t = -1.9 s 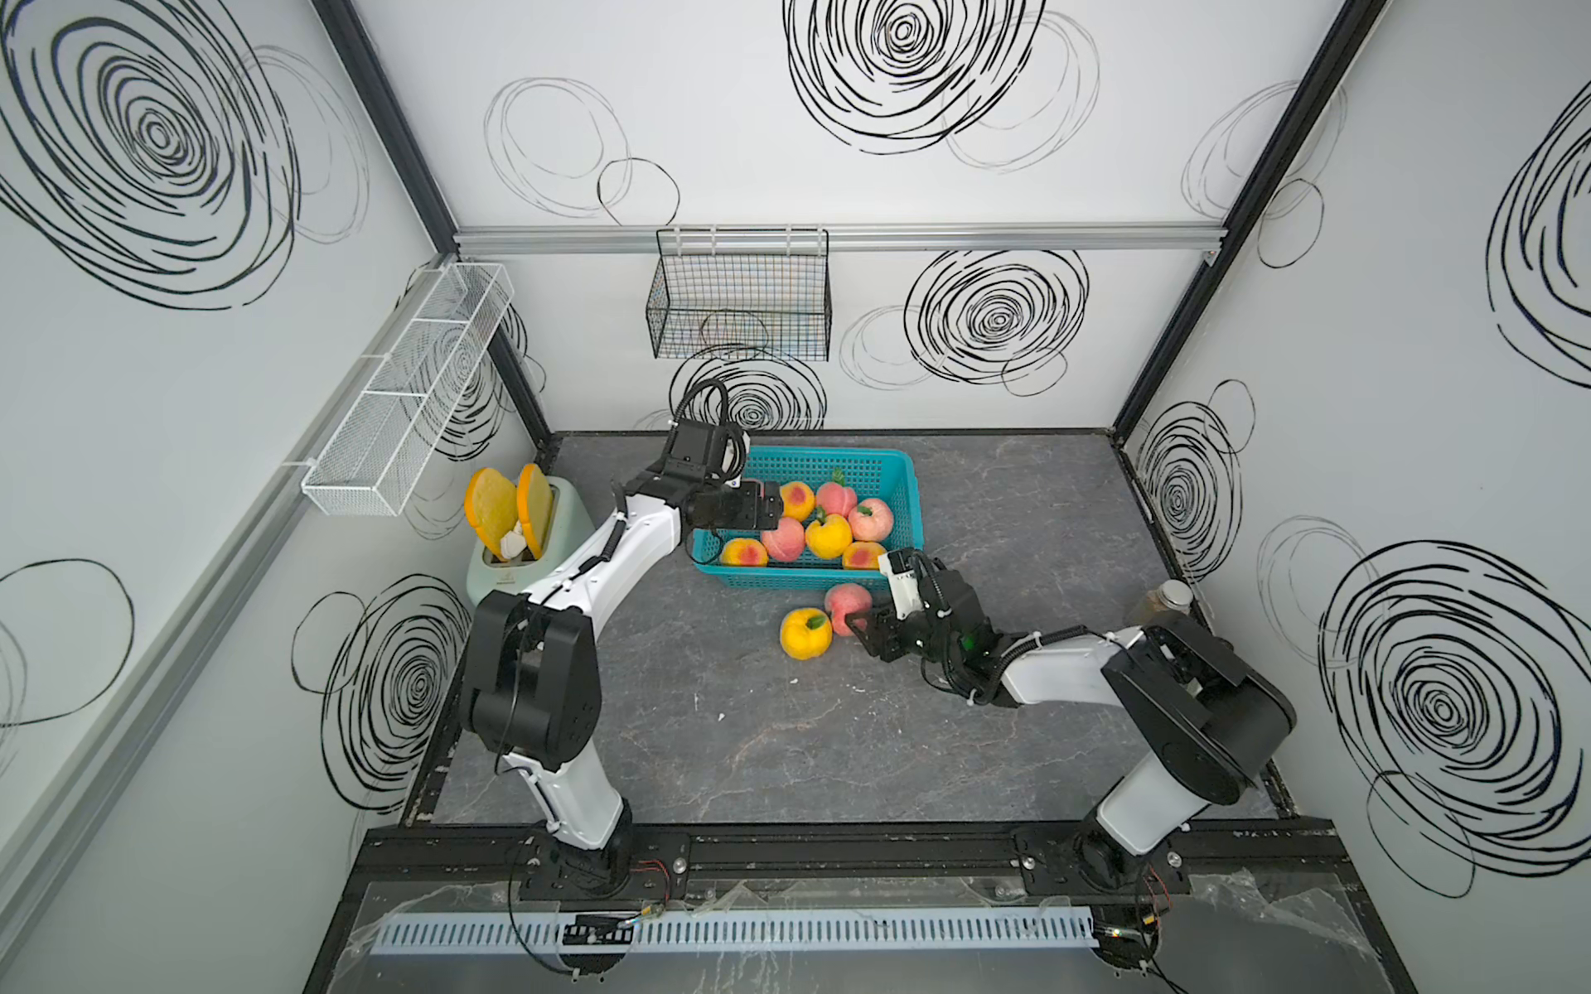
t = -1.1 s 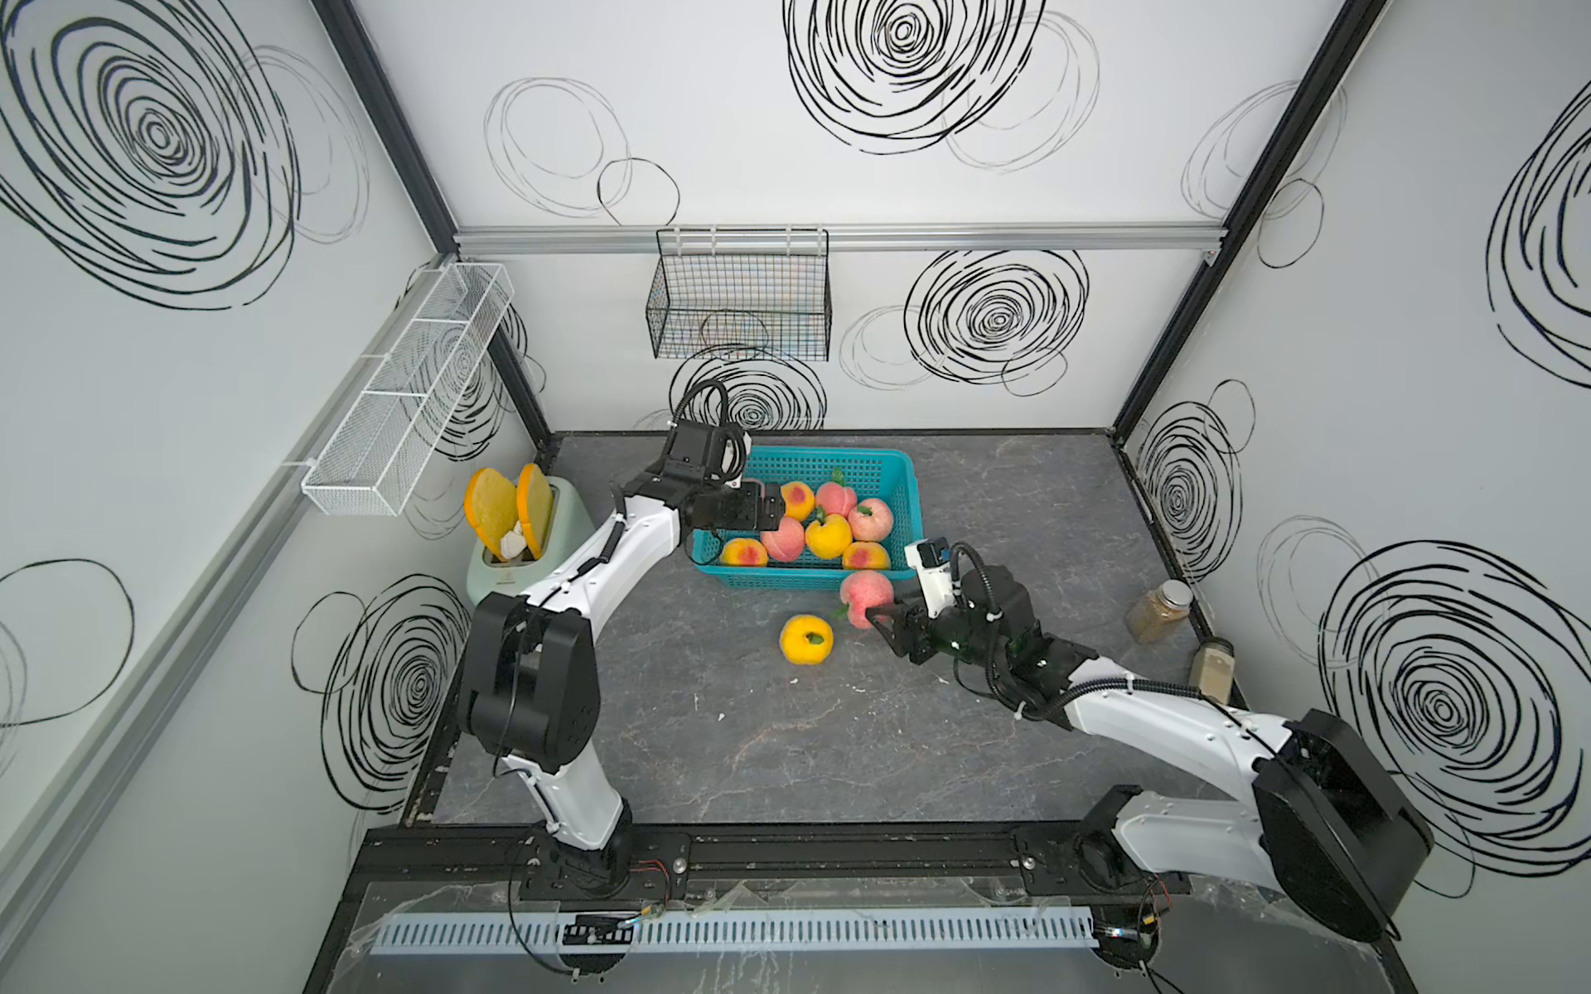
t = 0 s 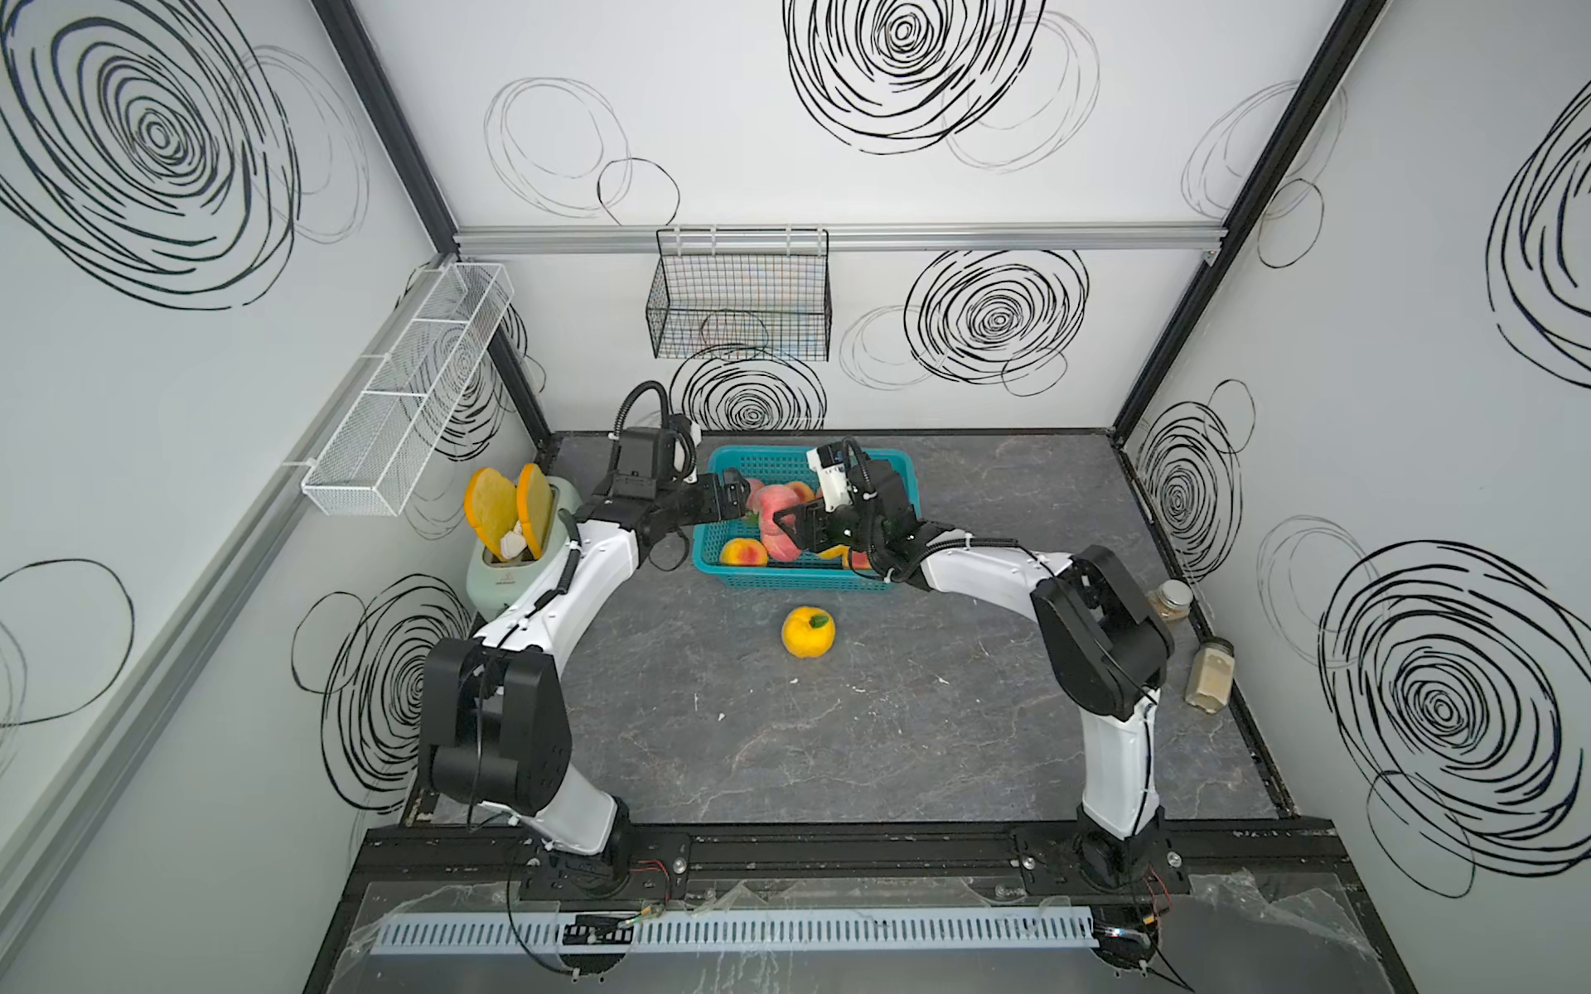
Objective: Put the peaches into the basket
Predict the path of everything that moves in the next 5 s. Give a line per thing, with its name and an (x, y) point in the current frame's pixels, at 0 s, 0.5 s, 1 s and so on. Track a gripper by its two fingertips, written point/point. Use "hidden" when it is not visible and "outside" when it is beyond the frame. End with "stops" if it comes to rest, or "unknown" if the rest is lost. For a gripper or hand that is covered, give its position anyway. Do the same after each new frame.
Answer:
pink peach: (778, 512) (755, 512) (744, 513) stops
robot's right gripper: (776, 516)/(800, 508) (743, 512)/(772, 502) (745, 523)/(775, 513) (755, 521)/(786, 508) (773, 541)/(804, 527) (791, 593)/(823, 569) (799, 630)/(832, 598) (799, 637)/(833, 605) (797, 643)/(830, 611) (790, 645)/(823, 613) (780, 642)/(813, 609)

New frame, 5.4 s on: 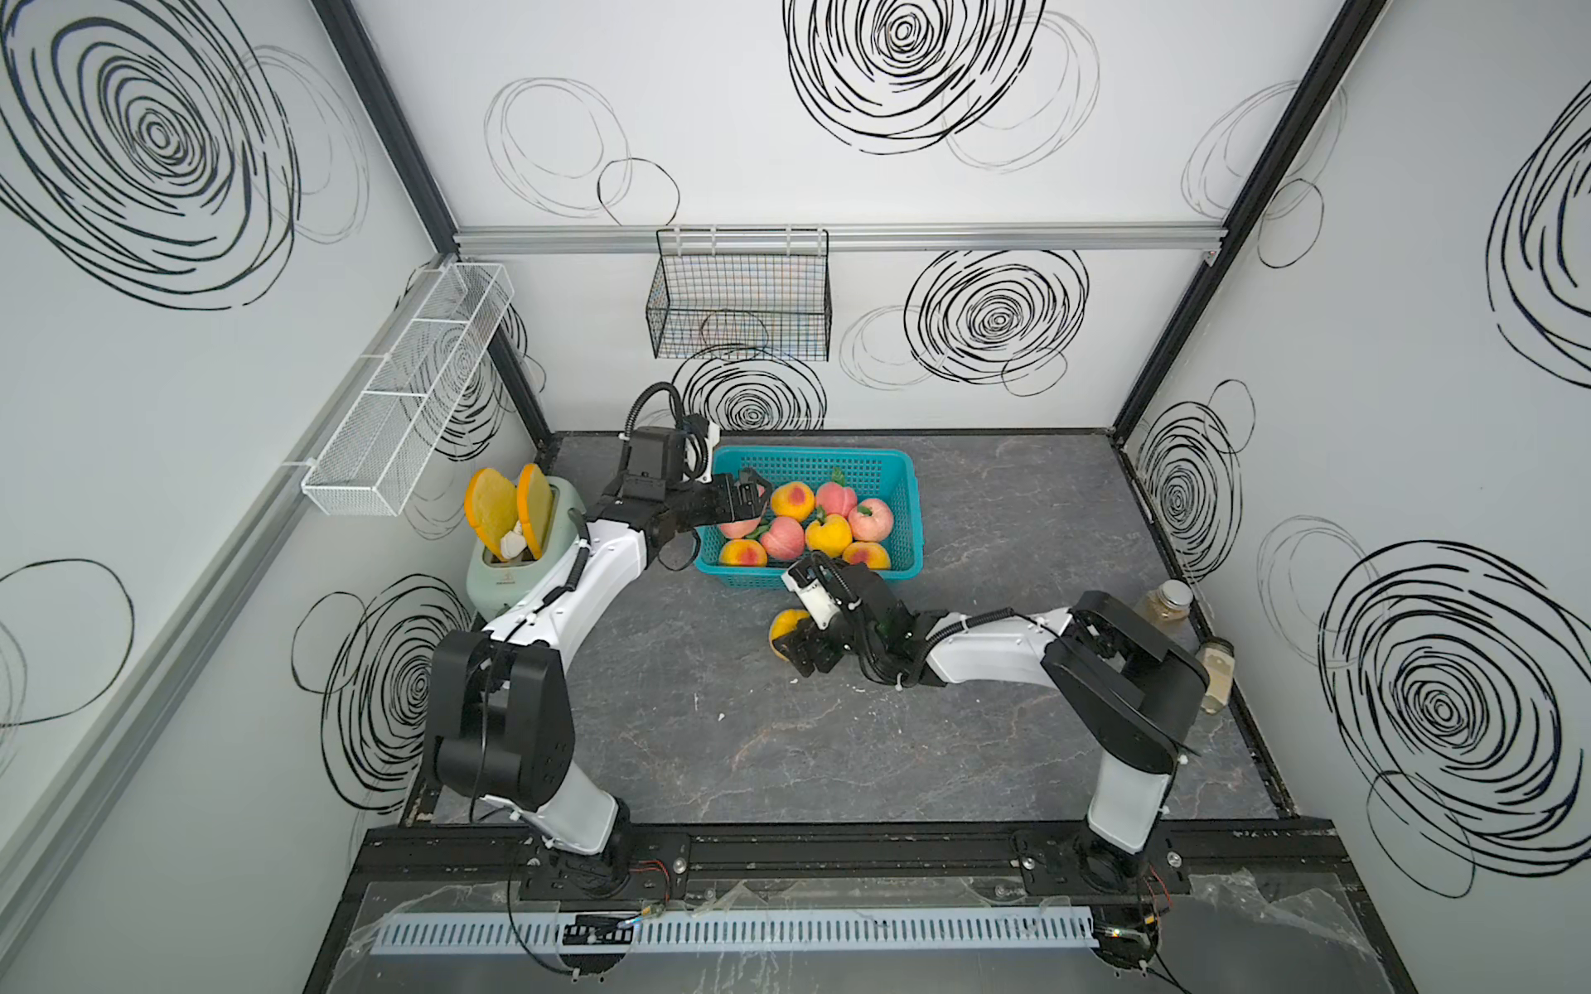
yellow peach: (795, 634) (793, 634) (793, 634) (793, 634) (798, 626) (820, 597) (844, 565) (870, 521) (885, 493) stops
robot's right gripper: (775, 645)/(809, 611) (769, 652)/(809, 612) (772, 650)/(805, 616) (774, 648)/(803, 618) (780, 640)/(810, 608) (792, 620)/(822, 586) (826, 572)/(862, 545) (854, 518)/(893, 502) (868, 484)/(906, 475) stops

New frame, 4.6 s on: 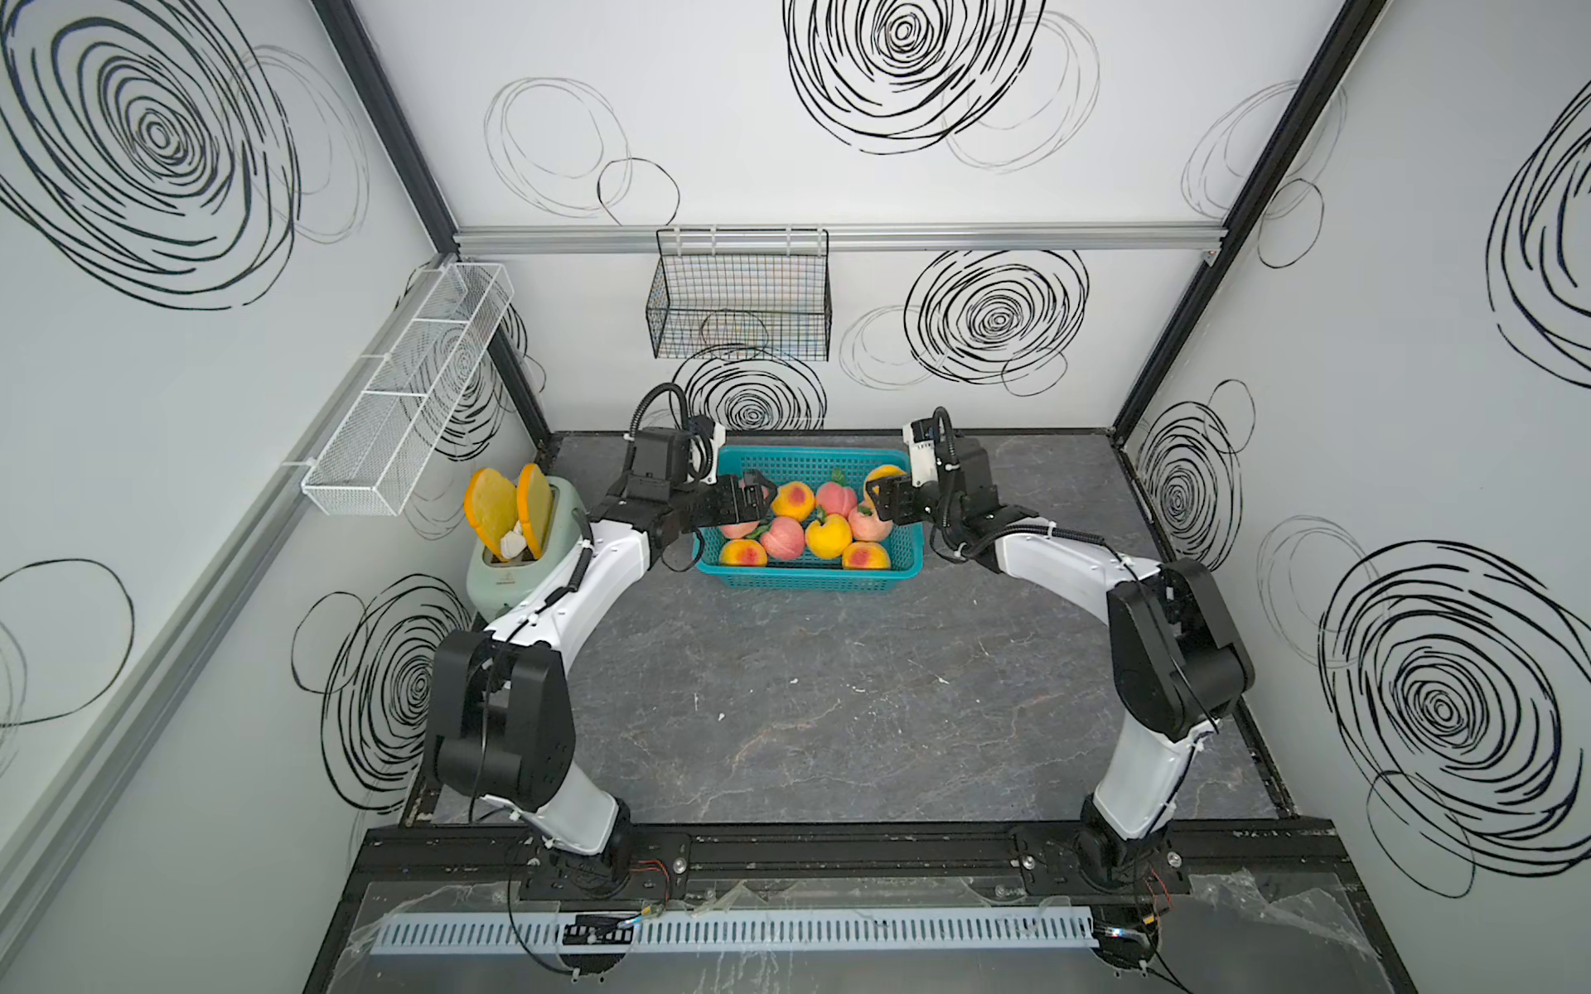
robot's left gripper: (727, 498)/(776, 491) (728, 498)/(778, 491) (728, 498)/(778, 491) (729, 498)/(778, 492) (729, 498)/(778, 492) (727, 497)/(776, 491) (709, 479)/(760, 473) (638, 502)/(690, 486) (595, 586)/(651, 563) (596, 582)/(656, 570) (635, 539)/(692, 543)
robot's right gripper: (870, 485)/(908, 478) (867, 479)/(907, 472) (866, 471)/(907, 464) (865, 467)/(908, 460) (866, 471)/(908, 464) (892, 464)/(942, 455) (966, 471)/(1024, 471) (1054, 504)/(1115, 526) (1087, 562)/(1152, 591) (1063, 566)/(1128, 585) (1025, 567)/(1088, 570)

